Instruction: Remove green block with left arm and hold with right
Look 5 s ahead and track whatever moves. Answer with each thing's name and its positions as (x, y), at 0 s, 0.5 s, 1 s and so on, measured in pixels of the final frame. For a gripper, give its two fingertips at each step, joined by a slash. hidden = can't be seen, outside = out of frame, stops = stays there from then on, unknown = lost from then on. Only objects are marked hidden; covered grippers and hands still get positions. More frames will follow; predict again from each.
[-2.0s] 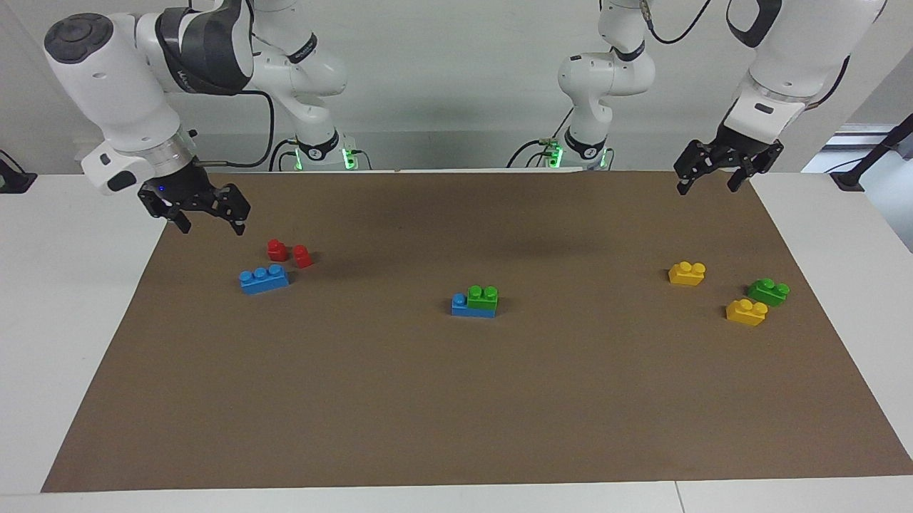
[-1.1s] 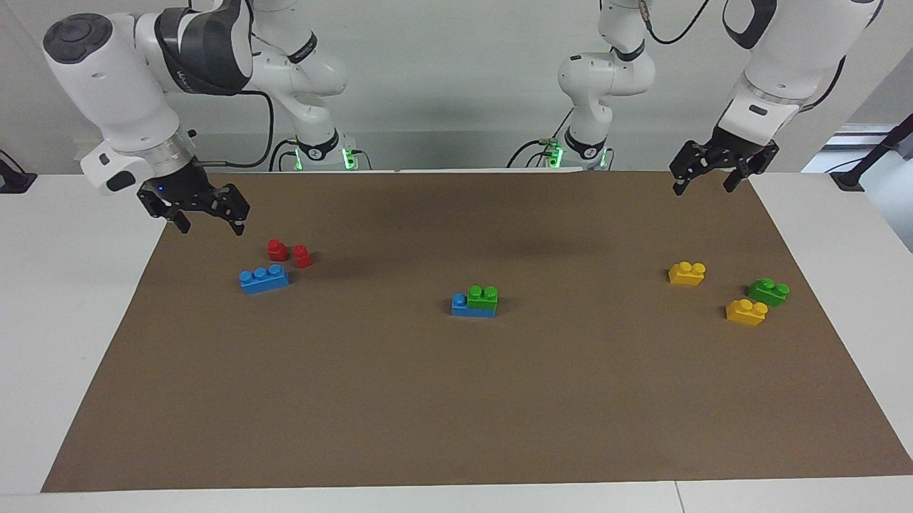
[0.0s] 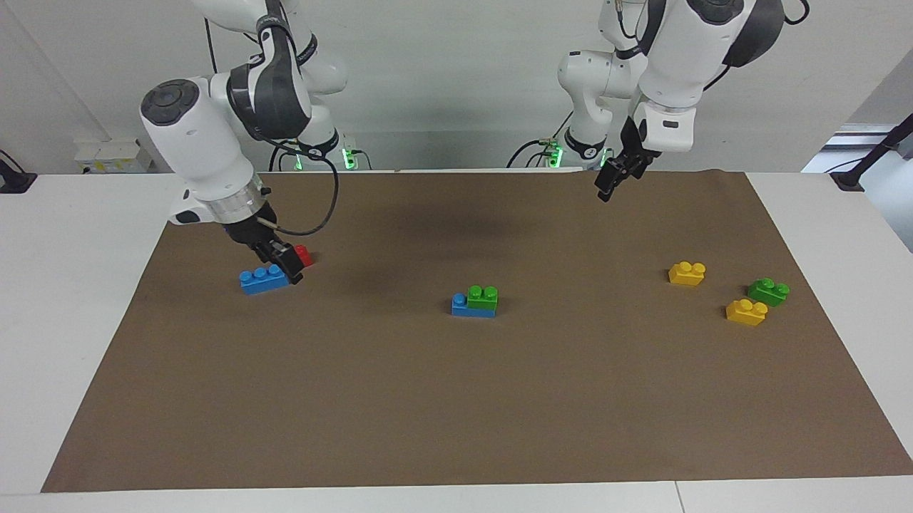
robot's left gripper: (606, 198)/(636, 177) (570, 209)/(579, 181) (542, 243)/(537, 212) (526, 274)/(519, 242) (512, 291)/(505, 258) (498, 304)/(491, 270) (497, 308)/(490, 275) (495, 311)/(487, 277) stops
robot's right gripper: (269, 261)/(297, 280) (336, 268)/(349, 295) (373, 267)/(382, 296) (402, 279)/(408, 309) (434, 281)/(440, 310) (444, 283)/(445, 314) (452, 290)/(452, 321) (454, 293)/(454, 323) (454, 295)/(454, 325) (456, 300)/(455, 322) (459, 304)/(459, 316)

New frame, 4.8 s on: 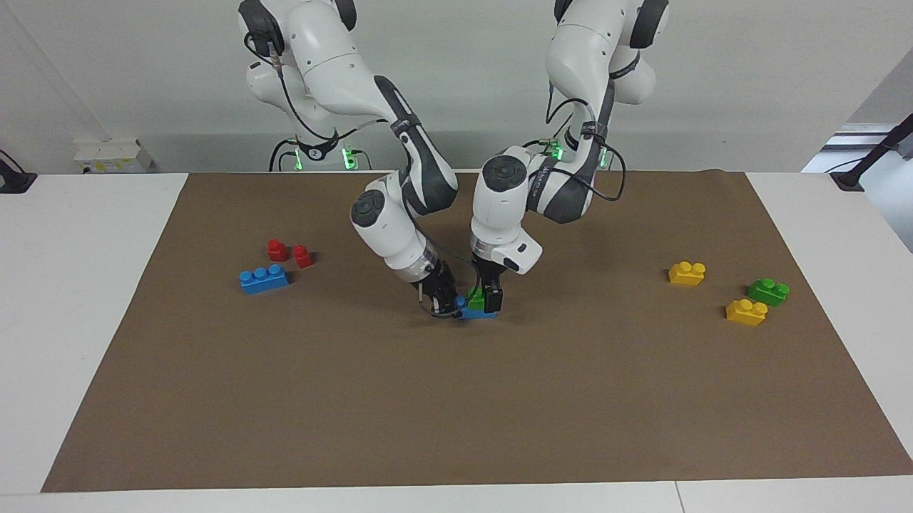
green block: (482, 299) (482, 299) (481, 298) (481, 298) (535, 292) (582, 294) (637, 298) (673, 306) (681, 319) (683, 326) (684, 326)
long blue block: (475, 308) (475, 308) (475, 309) (475, 309) (474, 312) (449, 317) (366, 314) (303, 308) stops
robot's left gripper: (490, 312)/(482, 279) (490, 312)/(483, 282) (489, 307)/(486, 296) (492, 306)/(489, 294) (543, 298)/(538, 285) (616, 308)/(613, 294) (662, 309)/(663, 296) (687, 315)/(688, 303) (692, 331)/(693, 319) (693, 337)/(694, 325) (693, 343)/(699, 317)
robot's right gripper: (459, 303)/(459, 317) (459, 304)/(459, 316) (460, 305)/(459, 317) (460, 307)/(460, 319) (460, 308)/(460, 319) (403, 316)/(403, 329) (294, 309)/(292, 323) (290, 306)/(288, 320) (282, 304)/(280, 317) (293, 308)/(291, 321) (292, 301)/(289, 323)

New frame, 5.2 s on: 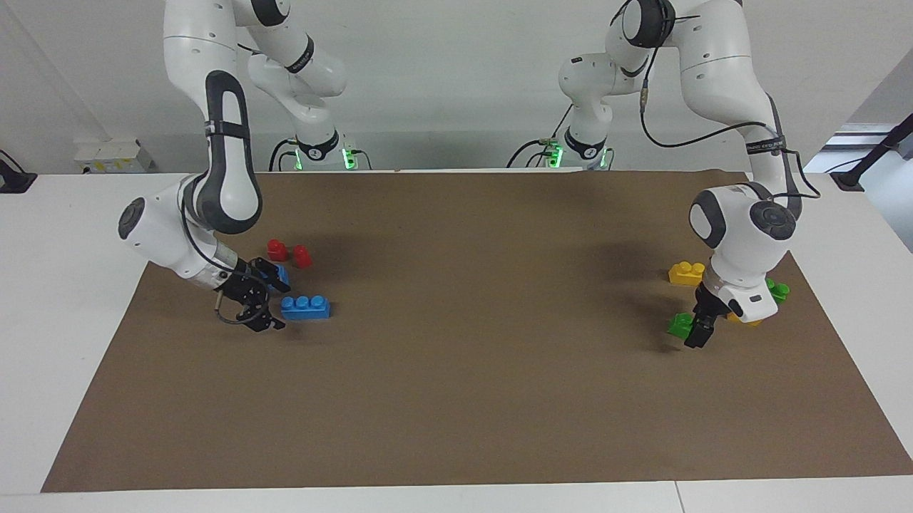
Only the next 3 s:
robot's left gripper: (693, 345)/(700, 315) (700, 329)/(714, 300) (702, 288)/(732, 269) (693, 241)/(734, 232) (685, 197)/(729, 190) (680, 181)/(724, 180) (676, 179)/(720, 179)
robot's right gripper: (288, 294)/(283, 326) (263, 274)/(265, 306) (226, 245)/(250, 266) (204, 213)/(245, 219) (193, 187)/(241, 191) (187, 191)/(236, 195) (183, 196)/(232, 200)

